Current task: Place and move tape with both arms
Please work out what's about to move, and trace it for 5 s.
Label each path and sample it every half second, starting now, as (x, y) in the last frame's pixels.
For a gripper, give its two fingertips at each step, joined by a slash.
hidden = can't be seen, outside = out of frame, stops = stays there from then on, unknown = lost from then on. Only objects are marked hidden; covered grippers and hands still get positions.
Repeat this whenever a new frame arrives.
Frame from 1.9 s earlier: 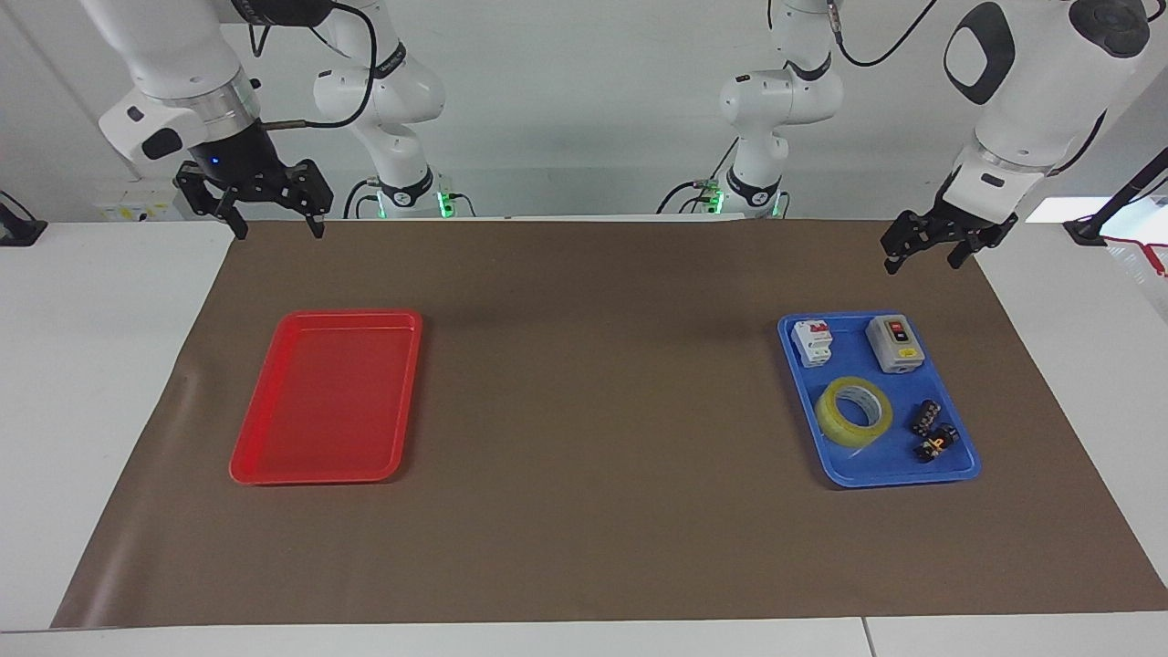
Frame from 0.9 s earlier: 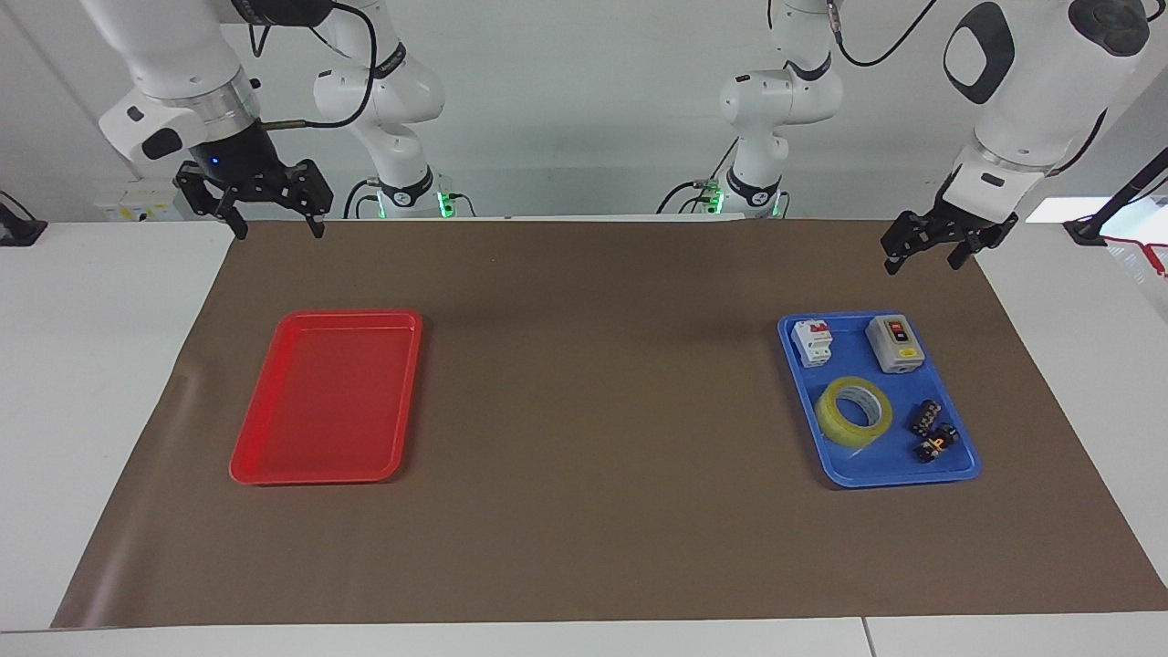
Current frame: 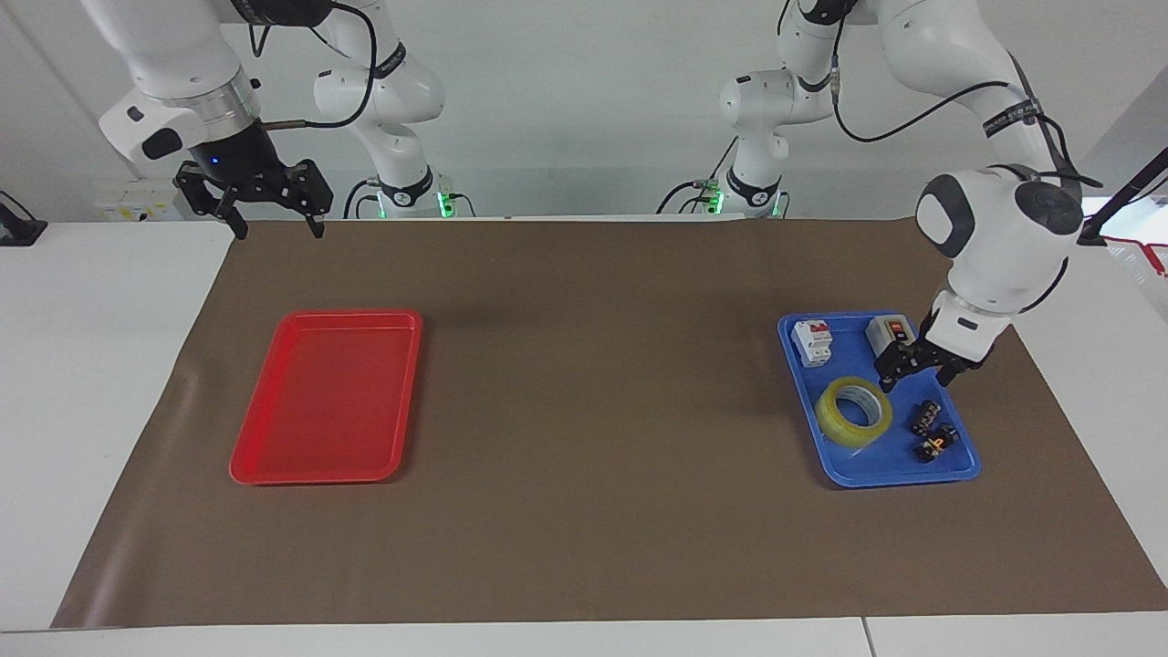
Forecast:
yellow tape roll: (852, 411) (852, 411) (852, 411) (843, 406) (817, 384) (698, 378) (620, 379) (608, 375) stops
robot's left gripper: (887, 390)/(940, 384) (867, 412)/(917, 406) (859, 410)/(892, 407) (873, 404)/(884, 403) (855, 380)/(867, 379) (720, 375)/(731, 373) (640, 373)/(650, 370) (630, 369)/(640, 366) (621, 368)/(643, 361) (678, 368)/(727, 354) (803, 341)/(856, 330)

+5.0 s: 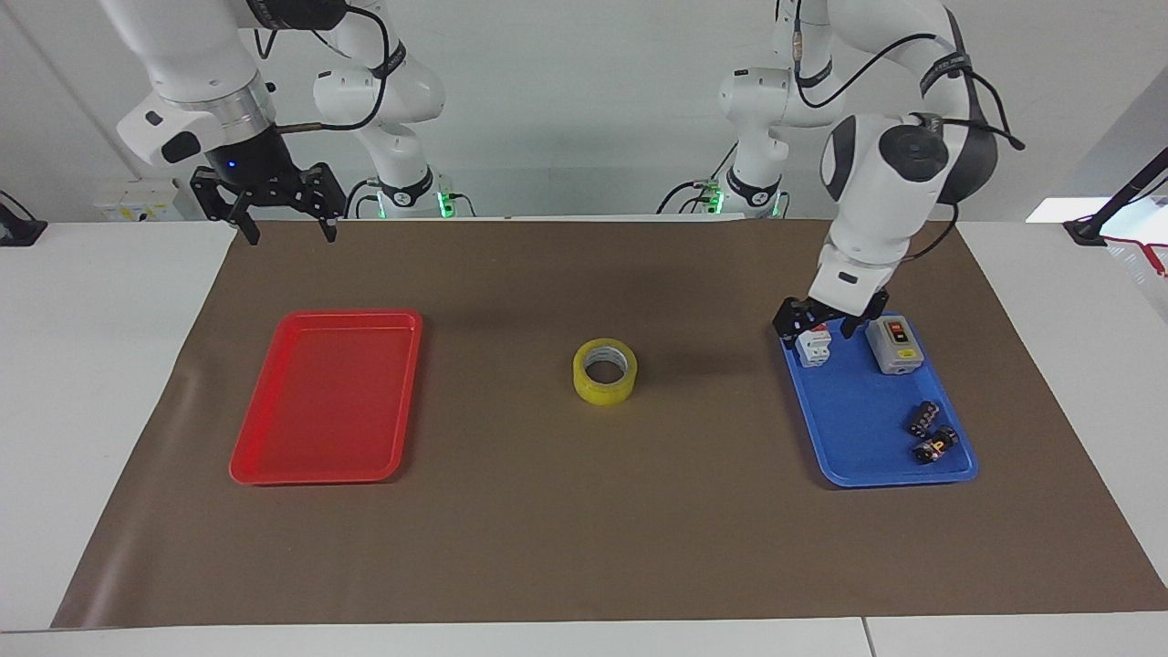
yellow tape roll: (604, 370) (604, 370) (604, 370) (604, 370) (604, 370) (604, 368) (601, 363) (488, 352) (365, 368) (335, 373) (332, 379)
robot's left gripper: (794, 343)/(847, 332) (889, 301)/(947, 293) (909, 280)/(966, 271) stops
robot's right gripper: (259, 239)/(331, 237) (411, 297)/(477, 293) (518, 346)/(574, 338) (554, 364)/(602, 353) (559, 382)/(606, 370) (572, 383)/(591, 378) (573, 378)/(584, 375) (457, 360)/(470, 360) (327, 378)/(341, 377) (292, 386)/(305, 384) (302, 392)/(314, 390)

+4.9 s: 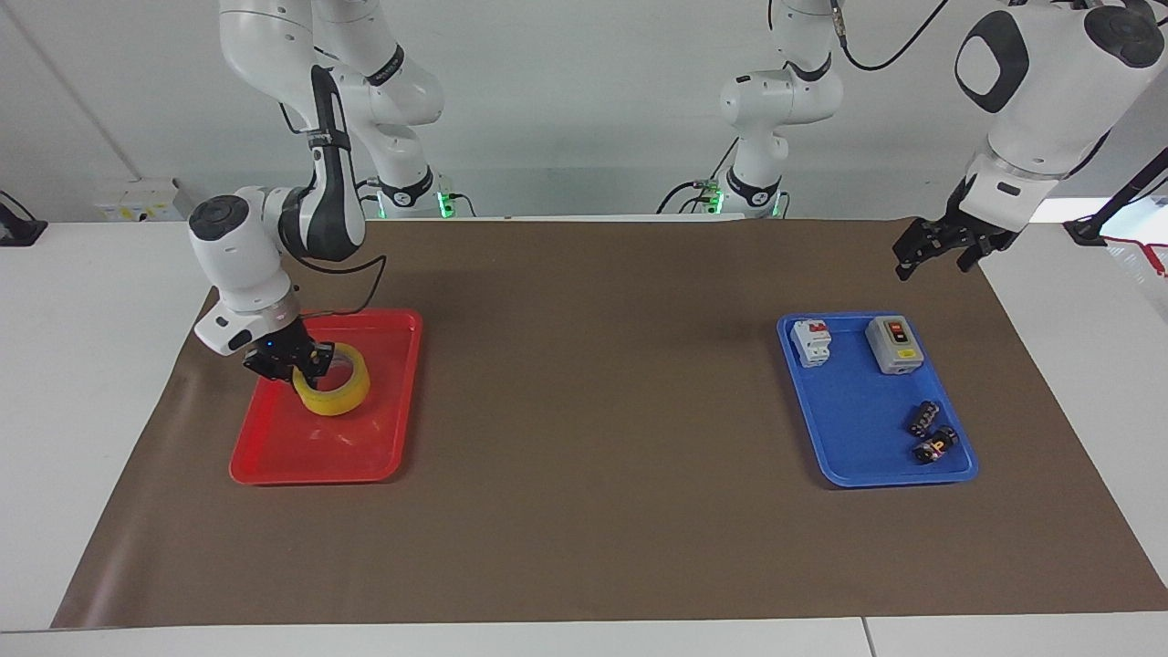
robot's right gripper: (299, 390)/(312, 389) (307, 392)/(319, 391) (281, 395)/(328, 391) (268, 355)/(328, 359) (247, 268)/(312, 275) (239, 224)/(309, 228) (264, 224)/(336, 225) (262, 224)/(333, 226) (257, 225)/(328, 226) (256, 225)/(327, 226) (247, 230)/(319, 231)

